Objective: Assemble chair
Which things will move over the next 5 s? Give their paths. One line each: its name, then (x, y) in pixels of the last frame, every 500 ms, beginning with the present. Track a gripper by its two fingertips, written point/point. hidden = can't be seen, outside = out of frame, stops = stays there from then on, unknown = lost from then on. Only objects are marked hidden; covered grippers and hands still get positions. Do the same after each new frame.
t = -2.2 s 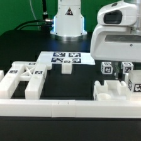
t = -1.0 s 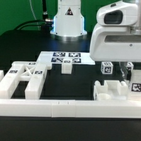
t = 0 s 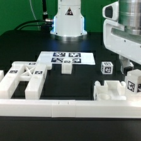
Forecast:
white chair seat: (118, 93) (118, 93) (118, 93) (118, 93) (116, 93) (116, 93) (118, 91) (118, 90) (117, 91) stops
gripper: (130, 77)/outside (124, 75)/outside (120, 78)/outside (126, 81)/outside (133, 82)/outside (133, 82)/outside (131, 81)/outside (134, 81)/outside (122, 73)/outside (111, 63)/outside (95, 61)/(127, 61)

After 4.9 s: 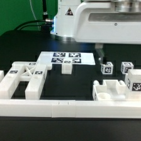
gripper: (104, 63)/(137, 64) (81, 60)/(111, 59) (59, 61)/(87, 61) (55, 64)/(82, 63) (56, 66)/(80, 66) (60, 66)/(83, 65) (58, 64)/(80, 63) (54, 62)/(75, 62) (54, 64)/(76, 64) (56, 69)/(77, 69) (62, 69)/(72, 69)

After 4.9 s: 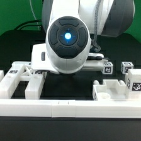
white chair leg: hidden hidden (76, 54) (76, 55) (78, 57) (82, 62) (87, 66) (98, 70) (109, 73) (108, 77) (107, 81)
gripper: (61, 69)/(73, 69) (64, 63)/(74, 63) (71, 53)/(81, 53) (70, 56)/(81, 56) (71, 54)/(83, 53) (76, 53)/(89, 53) (77, 54)/(90, 54) (97, 55)/(111, 55) (105, 60)/(117, 60) (102, 63)/(115, 63) (103, 68)/(116, 68)

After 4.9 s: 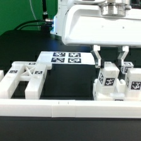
white chair leg: (107, 80) (105, 81) (104, 81) (103, 82) (103, 82) (103, 82) (103, 82) (104, 82) (104, 82) (105, 82) (105, 83)
gripper: (103, 67)/(116, 68) (100, 68)/(114, 68) (90, 66)/(118, 66) (87, 62)/(116, 62) (83, 64)/(112, 65) (85, 67)/(114, 66) (90, 71)/(119, 70) (95, 73)/(114, 72) (98, 72)/(111, 72) (99, 72)/(111, 74) (102, 71)/(110, 76)

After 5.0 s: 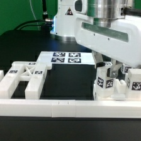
gripper: (102, 71)/(110, 76) (98, 69)/(117, 78) (95, 69)/(122, 76) (92, 72)/(123, 73) (92, 74)/(121, 72) (97, 74)/(116, 72) (100, 73)/(113, 73) (97, 73)/(110, 75) (99, 72)/(110, 75) (99, 73)/(105, 77) (98, 71)/(110, 79)

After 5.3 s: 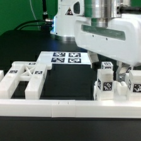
gripper: (97, 71)/(117, 79) (92, 74)/(121, 79) (90, 76)/(121, 77) (90, 77)/(120, 76) (98, 76)/(112, 76) (99, 75)/(112, 78) (101, 75)/(109, 79) (103, 75)/(109, 79) (96, 74)/(116, 81) (92, 75)/(120, 80) (89, 78)/(120, 79)

